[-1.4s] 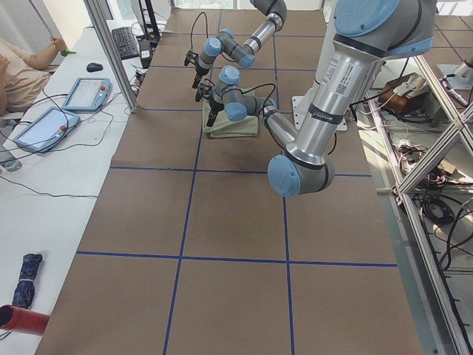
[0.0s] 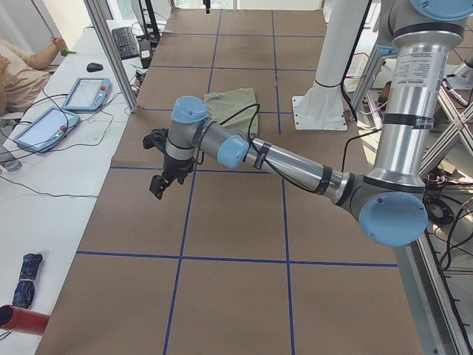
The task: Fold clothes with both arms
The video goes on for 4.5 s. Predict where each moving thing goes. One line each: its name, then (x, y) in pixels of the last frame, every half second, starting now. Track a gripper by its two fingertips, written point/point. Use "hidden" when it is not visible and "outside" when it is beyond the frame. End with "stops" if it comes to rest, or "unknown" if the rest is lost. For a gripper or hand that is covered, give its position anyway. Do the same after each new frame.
robot's left gripper: (159, 199)/(180, 185) (178, 259)/(194, 234) (204, 272)/(213, 243) (208, 272)/(217, 243) (210, 267)/(219, 240) (208, 264)/(218, 237) (205, 259)/(215, 233) stops
robot's right gripper: (209, 15)/(206, 7) (235, 4)/outside (240, 3)/outside (241, 8)/(240, 1) stops

